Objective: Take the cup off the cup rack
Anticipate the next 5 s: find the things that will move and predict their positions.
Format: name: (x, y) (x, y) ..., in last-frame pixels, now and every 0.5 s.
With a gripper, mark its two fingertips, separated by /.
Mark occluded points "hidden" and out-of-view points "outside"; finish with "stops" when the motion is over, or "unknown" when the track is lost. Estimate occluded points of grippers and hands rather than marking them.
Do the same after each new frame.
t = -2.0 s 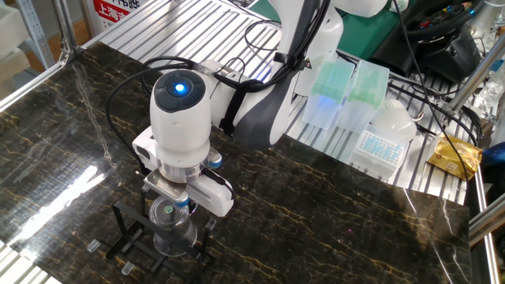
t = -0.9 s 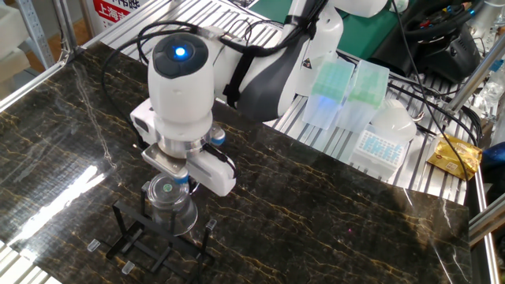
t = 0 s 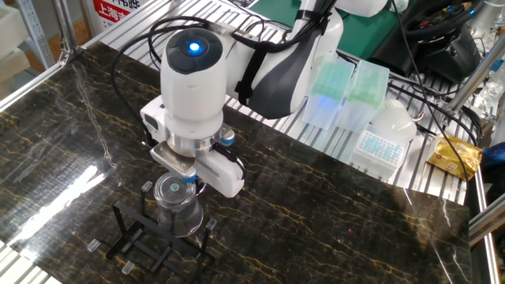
clear cup with handle: (179, 205) (176, 194) (178, 191) (184, 181) (189, 172) (195, 163) (195, 159) (195, 155) (198, 155) (200, 165) (202, 177)
gripper: (191, 186)/(196, 190) (189, 178)/(195, 183) (191, 174)/(196, 179) (196, 168)/(202, 172) (198, 158)/(203, 163) (207, 149)/(213, 154) (208, 140)/(213, 145) (207, 140)/(212, 144) (208, 139)/(213, 143) (209, 143)/(215, 146) (212, 161)/(217, 165)

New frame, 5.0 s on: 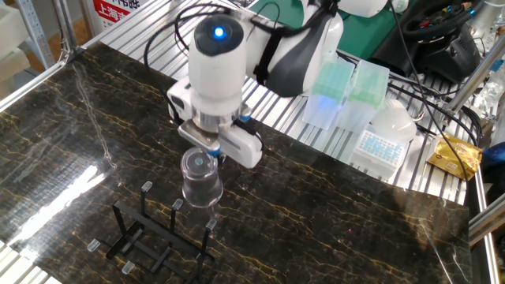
clear cup with handle: (202, 177) (205, 184) (207, 189) (205, 191) stops
gripper: (212, 161)/(217, 164) (214, 170)/(219, 173) (216, 172)/(221, 176) (216, 174)/(221, 177) (215, 177)/(220, 180) stops

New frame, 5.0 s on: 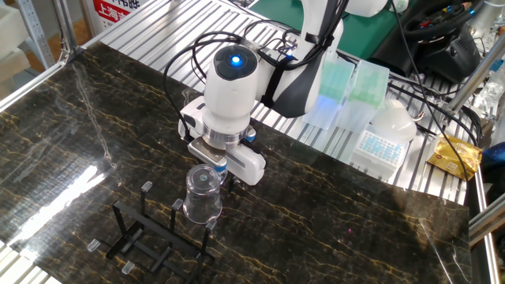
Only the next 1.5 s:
gripper: (214, 179)/(219, 182) (203, 171)/(230, 190) stops

